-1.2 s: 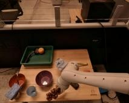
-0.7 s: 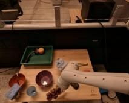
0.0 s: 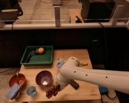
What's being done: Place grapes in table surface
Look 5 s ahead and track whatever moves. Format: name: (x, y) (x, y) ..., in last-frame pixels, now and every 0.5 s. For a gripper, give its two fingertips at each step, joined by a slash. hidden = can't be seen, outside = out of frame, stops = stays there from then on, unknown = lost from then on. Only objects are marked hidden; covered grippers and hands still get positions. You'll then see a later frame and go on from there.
bunch of dark red grapes: (53, 91) (53, 89) (53, 89) (55, 90) (55, 92) (56, 93) stops
robot's right gripper: (58, 87)/(57, 86) (58, 84)/(57, 84) (58, 84)/(57, 83) (59, 86)/(58, 86) (61, 90)/(56, 85) (65, 93)/(54, 83) (65, 93)/(53, 83) stops

